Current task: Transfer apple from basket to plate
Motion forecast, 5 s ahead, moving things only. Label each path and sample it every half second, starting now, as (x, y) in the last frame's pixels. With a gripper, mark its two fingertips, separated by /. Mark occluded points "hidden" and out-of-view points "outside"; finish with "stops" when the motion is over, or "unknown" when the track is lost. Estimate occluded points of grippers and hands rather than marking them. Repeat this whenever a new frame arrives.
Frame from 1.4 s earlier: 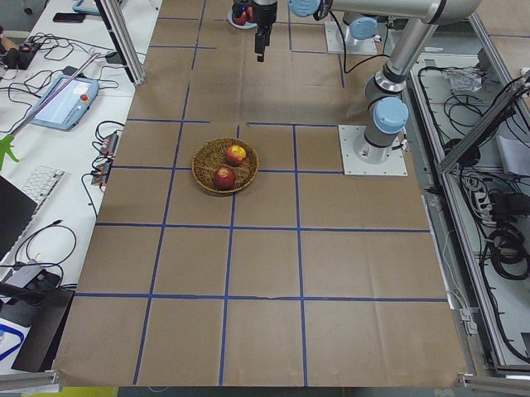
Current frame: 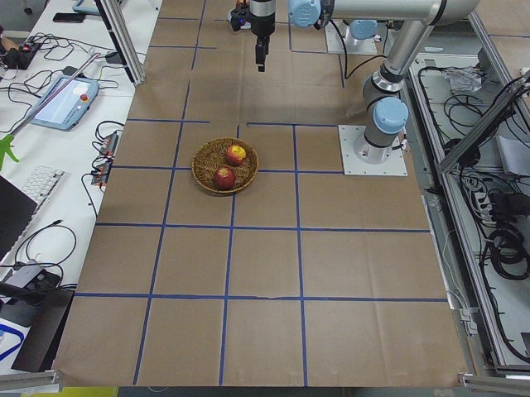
red-yellow apple: (236, 155) (236, 155) (236, 155) (236, 155) (236, 155) (235, 151) (233, 139) (231, 126) (232, 106) (235, 78) (236, 73)
robot's left gripper: (262, 71)/(265, 56) (259, 93)/(262, 76) (243, 120)/(249, 103) (227, 149)/(236, 131) (227, 163)/(235, 145) (233, 165)/(240, 148) (229, 163)/(234, 151) (226, 148)/(229, 139) (230, 111)/(232, 101) (234, 85)/(235, 77) (233, 78)/(235, 70)

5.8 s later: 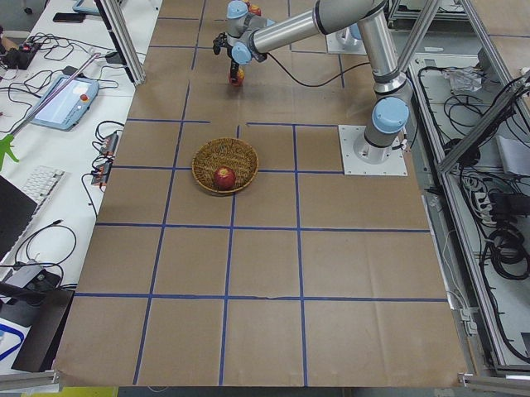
robot's left gripper: (235, 82)/(237, 73) (233, 80)/(236, 67) (237, 65)/(241, 52) (249, 54)/(255, 41) (266, 47)/(273, 33) (270, 53)/(276, 38) stops
robot's right gripper: outside outside outside outside outside (250, 15)/(252, 3) (242, 40)/(245, 27) (237, 58)/(240, 45) (234, 74)/(237, 61) (236, 81)/(239, 69) (236, 82)/(238, 73)

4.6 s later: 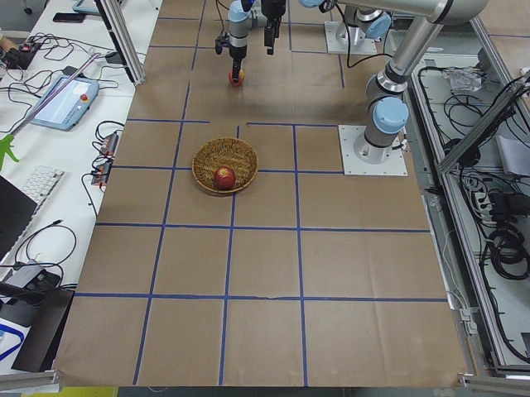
red-yellow apple: (236, 77) (235, 75) (232, 59) hidden hidden hidden hidden hidden hidden hidden hidden
robot's right gripper: (236, 81)/(239, 69) (236, 82)/(238, 73) (231, 71)/(233, 64) (232, 32)/(234, 25) (238, 2)/outside outside outside (247, 4)/outside (248, 4)/outside (246, 1)/outside outside

